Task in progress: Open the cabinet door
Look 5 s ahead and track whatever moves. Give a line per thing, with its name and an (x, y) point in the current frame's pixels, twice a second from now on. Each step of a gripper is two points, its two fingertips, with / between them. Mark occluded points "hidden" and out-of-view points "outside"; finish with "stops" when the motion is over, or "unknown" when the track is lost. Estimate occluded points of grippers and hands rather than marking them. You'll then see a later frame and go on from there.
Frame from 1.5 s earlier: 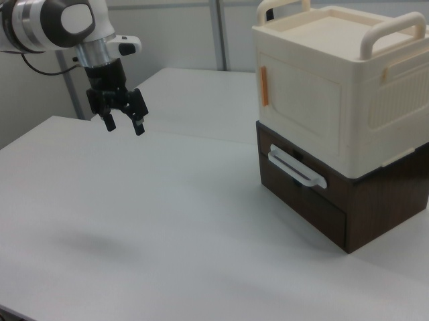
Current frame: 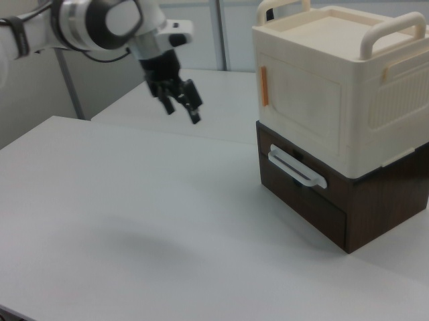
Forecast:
gripper: (196, 122)/(172, 114) (243, 109)/(222, 98) (260, 83)/(237, 77) (268, 79)/(247, 72) (269, 80)/(252, 72) (270, 84)/(256, 77) (268, 82)/(262, 80) (265, 82)/(262, 81) (249, 93)/(245, 91) (212, 103)/(195, 96) (210, 76)/(189, 67)

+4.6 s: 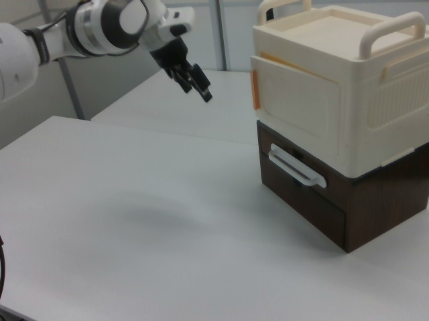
cream cabinet door with orange handle: (296, 104) (295, 104) (295, 104) (295, 104) (294, 104) (286, 109) (278, 116) (278, 129) (278, 141) (285, 145) (293, 150)
gripper: (209, 99)/(191, 91) (212, 71)/(191, 63) (229, 47)/(207, 38) (252, 47)/(228, 38) (267, 53)/(242, 45) (270, 63)/(245, 58) (253, 76)/(228, 72) (234, 107)/(209, 102) (234, 128)/(208, 122) (198, 120)/(172, 112) (159, 123)/(132, 117)

